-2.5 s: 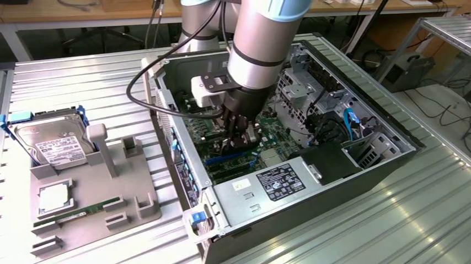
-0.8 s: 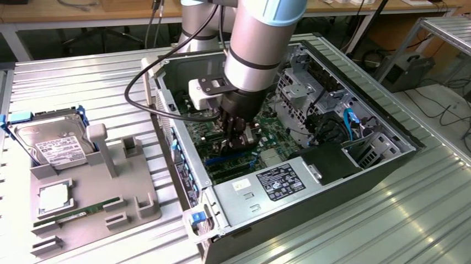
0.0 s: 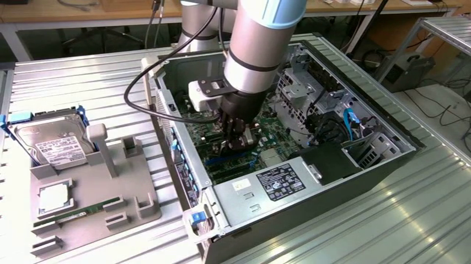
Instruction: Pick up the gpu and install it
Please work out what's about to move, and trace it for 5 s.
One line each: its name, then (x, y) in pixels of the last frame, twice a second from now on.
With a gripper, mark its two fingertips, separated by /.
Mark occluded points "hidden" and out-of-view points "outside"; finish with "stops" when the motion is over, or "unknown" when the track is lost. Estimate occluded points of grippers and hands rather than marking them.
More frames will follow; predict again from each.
gripper: (225, 144)/(228, 150) (225, 145)/(228, 151) (224, 147)/(227, 153) (224, 147)/(227, 153) (224, 147)/(227, 153) (224, 143)/(228, 152) (225, 137)/(229, 146) (224, 136)/(227, 141) stops

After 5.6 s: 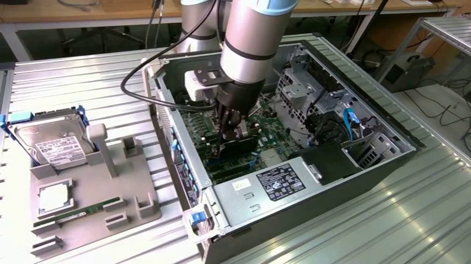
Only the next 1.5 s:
gripper: (224, 142)/(224, 143) (224, 137)/(224, 137) (225, 129)/(225, 129) (225, 129)/(225, 129)

